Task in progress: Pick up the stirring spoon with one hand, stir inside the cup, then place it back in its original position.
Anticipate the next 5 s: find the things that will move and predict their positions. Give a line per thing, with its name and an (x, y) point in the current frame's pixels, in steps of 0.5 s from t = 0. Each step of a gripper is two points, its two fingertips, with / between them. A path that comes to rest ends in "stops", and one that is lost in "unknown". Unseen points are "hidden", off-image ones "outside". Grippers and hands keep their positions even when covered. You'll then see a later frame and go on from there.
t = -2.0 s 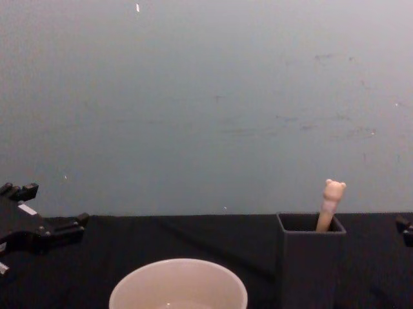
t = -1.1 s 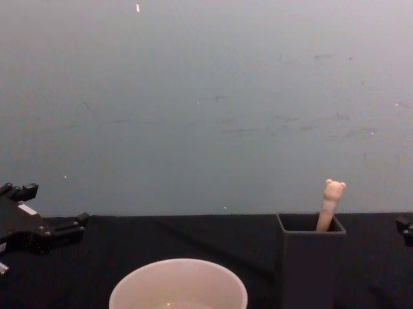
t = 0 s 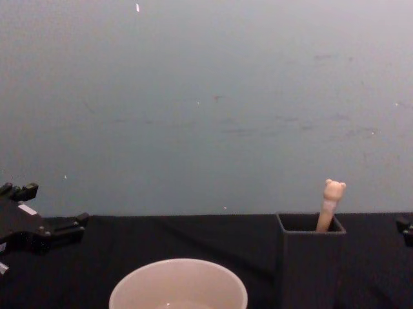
spoon with bear-shaped handle: (319, 237) (319, 237) (319, 237) (319, 237) (319, 237) (319, 237) (319, 237) (324, 237) (325, 237) (319, 214) (310, 178)
robot's right gripper: (403, 224)/outside (412, 234)/outside (402, 226)/outside (336, 224)/(390, 214) (314, 203)/(368, 201) (310, 208)/(363, 204) (314, 206)/(358, 203) (327, 205)/(347, 204) (333, 205)/(344, 204) (319, 184)/(330, 183) (317, 135)/(328, 133)

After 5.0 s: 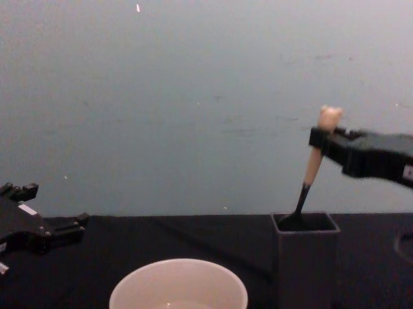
spoon with bear-shaped handle: (310, 178) (315, 128) (275, 122) (226, 159) (208, 196) (190, 234) (196, 247) (195, 256) (181, 264) (175, 248) (199, 246)
robot's right gripper: (317, 135)/(328, 133) (340, 69)/(351, 68) (285, 68)/(296, 67) (223, 128)/(234, 125) (202, 187)/(212, 182) (185, 206)/(196, 201) (194, 206)/(205, 201) (211, 216)/(221, 210) (178, 224)/(190, 217) (173, 204)/(184, 199) (206, 207)/(217, 201)

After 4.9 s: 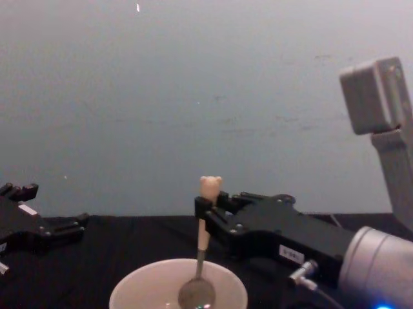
spoon with bear-shaped handle: (202, 245) (185, 252) (168, 259) (180, 259) (200, 257) (196, 268) (173, 260) (179, 250) (190, 231) (211, 179) (249, 153)
robot's right gripper: (201, 204)/(212, 199) (206, 219)/(217, 213) (170, 223)/(182, 216) (169, 204)/(181, 199) (205, 206)/(216, 201) (198, 223)/(209, 218) (167, 225)/(179, 219) (179, 205)/(190, 200) (193, 198)/(204, 193) (206, 137)/(218, 134) (279, 67)/(290, 65)

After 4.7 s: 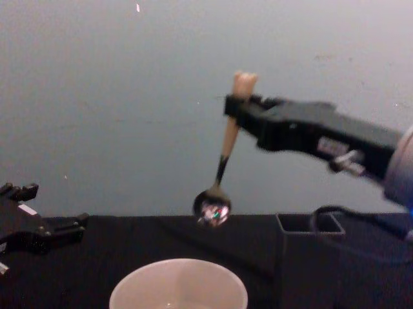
spoon with bear-shaped handle: (225, 150) (266, 155) (306, 159) (317, 188) (311, 222) (307, 237) (306, 238) (305, 238) (306, 238) (306, 238) (302, 238)
robot's right gripper: (230, 105)/(242, 103) (311, 53)/(321, 52) (336, 94)/(345, 91) (322, 144)/(331, 140) (310, 186)/(319, 182) (305, 208)/(314, 203) (303, 207)/(315, 200) (291, 212)/(324, 194) (286, 215)/(330, 191) (310, 121)/(360, 114) (349, 169)/(404, 163)

